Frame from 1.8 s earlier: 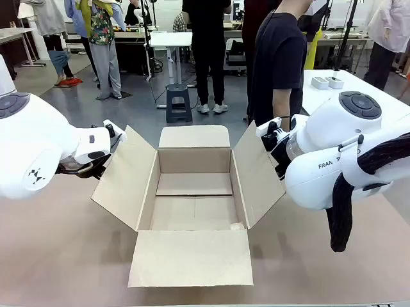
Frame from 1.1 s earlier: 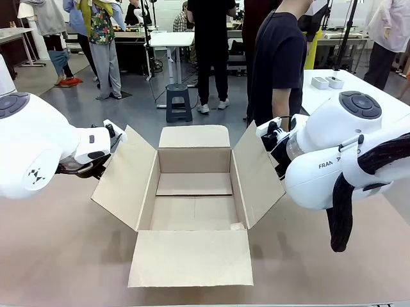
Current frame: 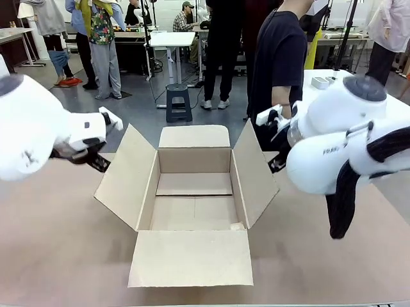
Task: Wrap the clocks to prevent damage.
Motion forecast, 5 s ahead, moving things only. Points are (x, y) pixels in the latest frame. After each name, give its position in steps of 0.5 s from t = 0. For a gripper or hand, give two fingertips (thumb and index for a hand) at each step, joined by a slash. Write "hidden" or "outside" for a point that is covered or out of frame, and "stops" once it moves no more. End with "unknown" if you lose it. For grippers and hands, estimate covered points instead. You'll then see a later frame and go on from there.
bubble wrap: hidden hidden (334, 97) (338, 99) (341, 100) (346, 105) (348, 107) stops
small white clock: (320, 83) hidden hidden hidden (320, 83) hidden hidden hidden hidden (343, 100) (345, 101)
small white clock: (334, 82) hidden hidden hidden hidden hidden hidden hidden hidden (356, 100) (359, 101)
hand on the left: outside outside (340, 86)/(347, 82) (345, 88)/(352, 85) (351, 90)/(357, 88) (368, 102)/(373, 102) (377, 99)/(381, 104) (378, 105)/(382, 110) (379, 110)/(384, 115) (379, 116)/(384, 121) (342, 120)/(346, 125)
hand on the right: outside outside outside outside outside (336, 81)/(341, 80) outside outside outside (332, 90)/(339, 89) (304, 90)/(309, 88)
robot's left gripper: (118, 178)/(97, 164) (94, 112)/(74, 97) (91, 104)/(71, 89) (94, 90)/(85, 79) (76, 93)/(81, 80) (40, 97)/(45, 85) (43, 99)/(47, 88) (50, 97)/(51, 95) (51, 98)/(52, 96) (51, 96)/(51, 96) (56, 95)/(56, 95)
robot's right gripper: (283, 161)/(262, 176) (313, 98)/(288, 116) (317, 88)/(291, 106) (314, 82)/(291, 98) (322, 78)/(311, 92) (344, 81)/(339, 92) (343, 81)/(338, 92) (342, 87)/(339, 94) (340, 92)/(340, 93) (340, 95)/(340, 95) (325, 88)/(325, 88)

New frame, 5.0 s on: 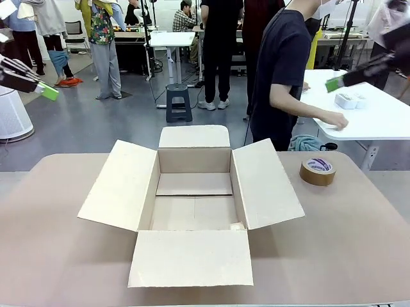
hand on the left: (342, 120)/(346, 125) outside (381, 110)/(383, 114) (347, 104)/(349, 109) outside outside outside outside outside outside outside
hand on the right: (304, 90)/(309, 88) outside (340, 89)/(347, 88) (336, 84)/(344, 81) outside outside outside outside outside outside outside
robot's left gripper: (56, 95)/(56, 95) (107, 122)/(107, 122) (123, 163)/(123, 163) (122, 165)/(122, 165) (122, 163)/(122, 163) (124, 173)/(124, 173) (120, 171)/(120, 171) (121, 178)/(121, 178) (124, 186)/(123, 186) stops
robot's right gripper: (325, 88)/(325, 88) (282, 125)/(282, 125) (271, 154)/(271, 154) (269, 153)/(268, 153) (265, 162)/(265, 162) (263, 168)/(263, 168) (267, 180)/(266, 180) (271, 185)/(271, 185) (275, 191)/(274, 191) stops

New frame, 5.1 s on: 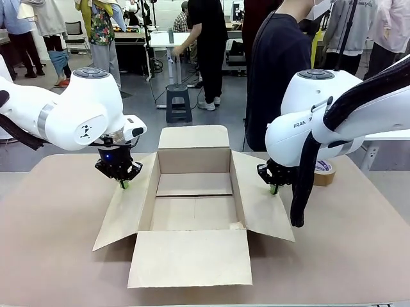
bubble wrap: hidden hidden hidden hidden hidden hidden (272, 98) (249, 101) (215, 119) (196, 181) (195, 193)
hand on the left: outside outside outside outside outside outside (252, 95)/(259, 103) (229, 94)/(228, 104) (201, 105)/(193, 116) (185, 154)/(171, 167) (182, 150)/(172, 162)
hand on the right: outside outside outside outside outside outside outside outside (235, 109)/(240, 120) (207, 151)/(223, 167) (216, 141)/(228, 153)

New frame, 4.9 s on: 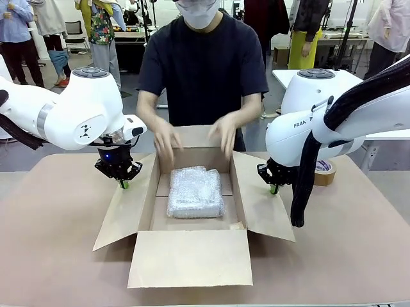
bubble wrap: (195, 193) (195, 193) (195, 191) (196, 191) (197, 190) (200, 189) (203, 188) (203, 189) stops
hand on the left: (182, 150)/(172, 162) outside outside outside outside outside outside outside (172, 156)/(165, 168) (148, 214)/(140, 222) (157, 193)/(154, 213)
hand on the right: (209, 138)/(223, 152) (241, 153)/(247, 157) outside outside (229, 136)/(229, 146) (228, 134)/(228, 145) (219, 127)/(224, 135) (206, 135)/(213, 146) (198, 148)/(206, 162) (198, 149)/(207, 163) (198, 162)/(216, 170)
robot's left gripper: (125, 187)/(125, 187) (125, 187)/(125, 187) (123, 176)/(123, 176) (67, 155)/(67, 155) (65, 155)/(65, 155) (45, 143)/(45, 143) stops
robot's right gripper: (274, 191)/(273, 191) (274, 191)/(273, 191) (298, 188)/(298, 188) (366, 159)/(366, 159) (375, 159)/(375, 159) (390, 149)/(390, 149) (378, 154)/(379, 155) (372, 165)/(372, 165) stops

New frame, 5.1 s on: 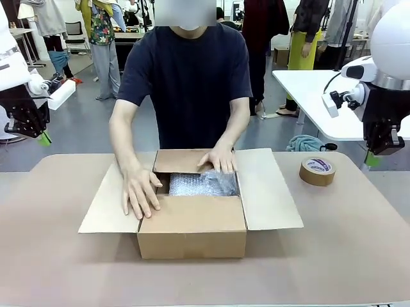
cardboard box: (193, 203) (193, 203) (193, 203) (193, 203) (193, 203) (193, 203) (193, 203) (194, 203) (197, 202) (199, 202) (206, 200)
hand on the right: (198, 166)/(218, 172) (198, 174)/(219, 187) (198, 183)/(220, 201) (198, 186)/(220, 204) (198, 185)/(220, 203) (198, 180)/(221, 202) (199, 177)/(221, 201) (199, 176)/(221, 201) (200, 177)/(222, 202) stops
robot's left gripper: (45, 144)/(46, 144) (45, 144)/(46, 144) (47, 142)/(47, 142) (33, 173)/(33, 173) (72, 193)/(72, 193) (85, 198)/(85, 198) (85, 197)/(85, 197) (107, 191)/(107, 191) (118, 190)/(118, 190) (122, 182)/(122, 181) (137, 171)/(137, 171)

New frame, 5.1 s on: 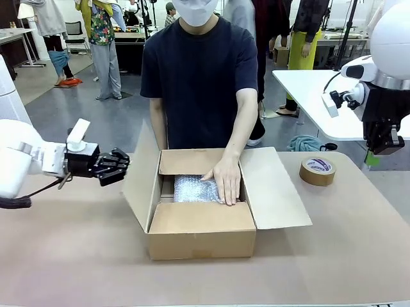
robot's left gripper: (143, 170)/(143, 170) (162, 177)/(162, 177) (165, 183)/(165, 183) stops
robot's right gripper: (371, 163)/(371, 163) (371, 163)/(371, 163) (371, 163)/(371, 163) (371, 163)/(371, 163) (371, 163)/(371, 163) (371, 163)/(371, 163) (362, 159)/(362, 159) (343, 153)/(343, 153) (331, 159)/(331, 159) (330, 160)/(330, 160) (317, 182)/(317, 183)

